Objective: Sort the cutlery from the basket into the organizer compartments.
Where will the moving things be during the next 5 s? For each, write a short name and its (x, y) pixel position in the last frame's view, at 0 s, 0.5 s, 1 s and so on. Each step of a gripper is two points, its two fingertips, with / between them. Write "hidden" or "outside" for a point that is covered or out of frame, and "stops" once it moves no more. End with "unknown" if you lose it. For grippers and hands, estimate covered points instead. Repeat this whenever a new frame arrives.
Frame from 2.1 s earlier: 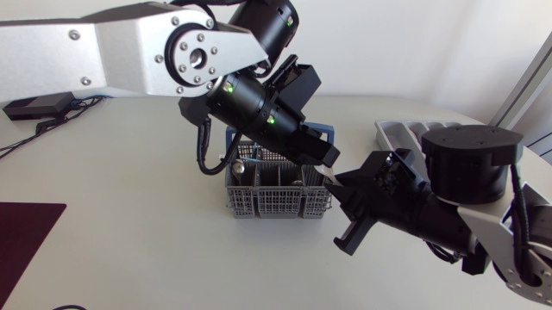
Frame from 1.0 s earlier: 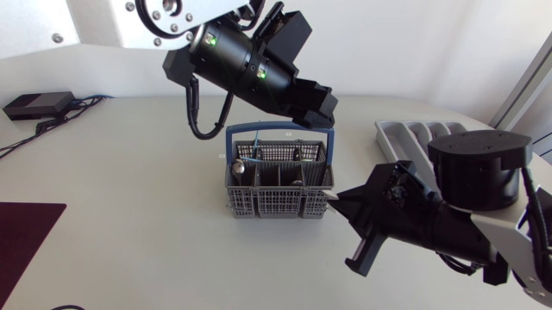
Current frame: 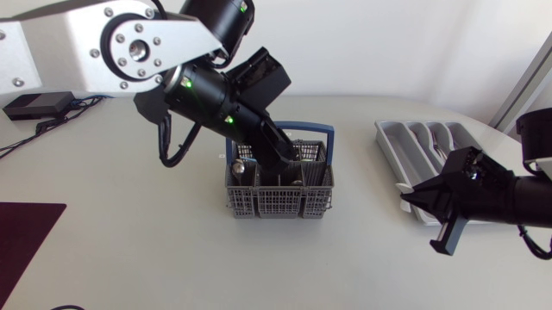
small metal spoon: (405, 196) (467, 191) (493, 192) (486, 202) (479, 208) (479, 208) (479, 208) hidden hidden hidden hidden
robot's left gripper: (280, 145)/(294, 165) (282, 161)/(294, 184) (284, 167)/(295, 192) (282, 173)/(291, 199) (285, 176)/(292, 203) (292, 187)/(297, 212) (292, 176)/(298, 190) (291, 175)/(297, 186) (292, 176)/(298, 187) (293, 177)/(298, 188) (294, 185)/(299, 196)
robot's right gripper: (400, 199)/(401, 197) (465, 187)/(466, 185) (489, 195)/(490, 194) (490, 206)/(491, 203) (479, 212)/(488, 190) (449, 207)/(465, 180) (414, 229)/(431, 198) (407, 236)/(423, 203) (407, 238)/(423, 205) stops

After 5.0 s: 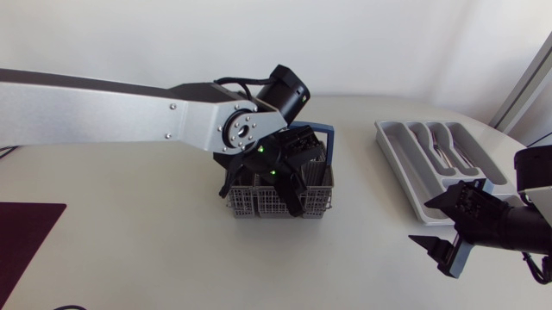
small metal spoon: hidden hidden hidden hidden hidden hidden hidden hidden (329, 165) (334, 203) (339, 241)
robot's left gripper: (294, 185)/(299, 196) (294, 186)/(298, 196) (293, 187)/(296, 194) (293, 184)/(296, 187) (294, 186)/(296, 189) (296, 187)/(297, 188) (297, 179)/(297, 179) (296, 160)/(296, 160) (320, 150)/(320, 150) (338, 211)/(338, 211) (335, 253)/(335, 253)
robot's right gripper: (407, 240)/(424, 207) (408, 241)/(425, 207) (407, 245)/(424, 211) (407, 247)/(424, 213) (407, 249)/(424, 215) (407, 250)/(424, 215) (407, 251)/(424, 217) (405, 252)/(422, 217) (398, 229)/(419, 193) (379, 236)/(396, 193) (359, 261)/(368, 209)

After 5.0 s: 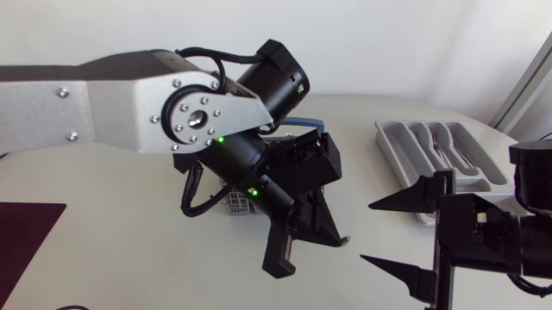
small metal spoon: (339, 241) (342, 249) (345, 249) (346, 251) (346, 249) (366, 229) (427, 198) (472, 199) (480, 204) (479, 208) (477, 211)
robot's left gripper: (335, 252)/(335, 252) (339, 259)/(339, 259) (338, 256)/(338, 256) (339, 258)/(339, 258) (340, 257)/(340, 259) (350, 165)/(359, 203) (292, 130)/(313, 162) (263, 147)/(283, 179) (249, 145)/(269, 177) (238, 148)/(259, 181) (215, 147)/(238, 179)
robot's right gripper: (359, 260)/(369, 208) (345, 266)/(347, 229) (341, 257)/(341, 243) (339, 253)/(339, 245) (338, 254)/(338, 253) (354, 250)/(354, 250) (420, 198)/(420, 198) (476, 201)/(476, 201) (489, 205)/(489, 205) (483, 217)/(493, 204) (492, 223)/(516, 197)

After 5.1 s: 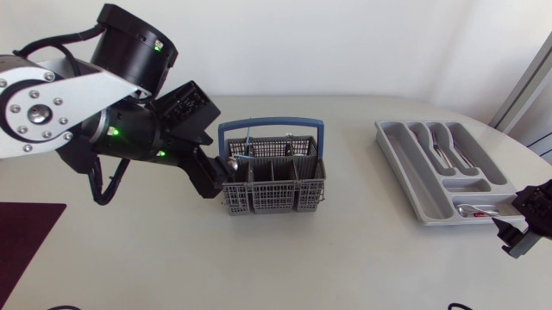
small metal spoon: (235, 177) (235, 177) (235, 177) (235, 177) (235, 177) (235, 177) hidden hidden (255, 188) hidden (256, 186)
gray cutlery basket with blue handle: (273, 170) (273, 170) (273, 170) (273, 170) (273, 170) (273, 170) (274, 170) (284, 173) (290, 176) stops
robot's left gripper: (211, 148)/(234, 180) (190, 158)/(213, 186) (190, 165)/(209, 191) (196, 170)/(212, 193) (199, 173)/(214, 195) (203, 171)/(218, 193) (207, 169)/(222, 191) (228, 184)/(241, 209) (239, 196)/(251, 222) (240, 193)/(252, 220) (241, 190)/(252, 217)
robot's right gripper: (490, 222)/(516, 197) (433, 213)/(459, 185) (353, 194)/(380, 164) (290, 179)/(320, 155) (258, 177)/(288, 158) (239, 167)/(264, 155) (228, 161)/(252, 153) (250, 157)/(274, 149) (260, 175)/(283, 166) (248, 184)/(269, 174) (246, 192)/(267, 183)

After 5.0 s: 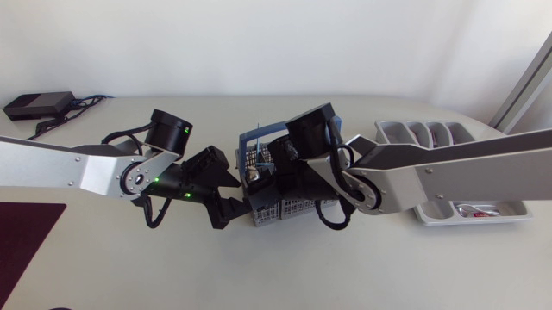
small metal spoon: (256, 186) hidden hidden hidden hidden hidden hidden hidden hidden (260, 163) (295, 125)
robot's left gripper: (241, 190)/(252, 217) (240, 192)/(252, 219) (241, 192)/(252, 219) (242, 192)/(253, 219) (242, 194)/(254, 221) (242, 194)/(254, 221) (243, 195)/(254, 222) (243, 197)/(255, 223) (245, 198)/(256, 225) (248, 199)/(258, 226) (237, 191)/(249, 217)
robot's right gripper: (246, 192)/(267, 183) (245, 186)/(265, 178) (247, 179)/(266, 172) (240, 179)/(257, 174) (242, 183)/(255, 178) (247, 178)/(258, 174) (248, 181)/(256, 178) (248, 180)/(250, 179) (248, 173)/(249, 173) (254, 160)/(254, 160) (284, 115)/(285, 115)

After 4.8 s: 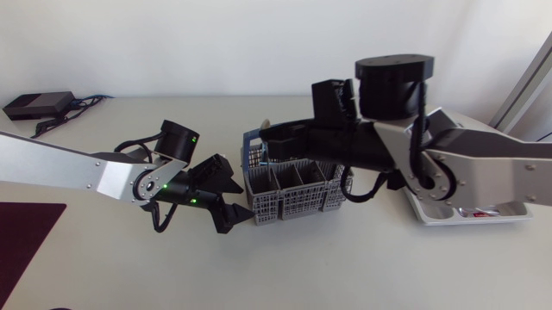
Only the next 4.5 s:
small metal spoon: (265, 139) (340, 103) (424, 152) (474, 177) (489, 191) (484, 203) (484, 208) stops
robot's left gripper: (243, 196)/(254, 223) (229, 176)/(242, 202) (221, 172)/(236, 199) (218, 177)/(233, 204) (219, 177)/(235, 206) (218, 173)/(234, 203) (208, 167)/(226, 195) (200, 151)/(219, 172) (208, 145)/(225, 161) (207, 146)/(223, 159)
robot's right gripper: (260, 134)/(260, 134) (334, 102)/(335, 102) (415, 151)/(416, 151) (465, 175)/(466, 174) (485, 189)/(485, 188) (483, 199)/(485, 198) (482, 204)/(503, 188) (431, 195)/(455, 171) (343, 201)/(360, 176) (271, 182)/(287, 156)

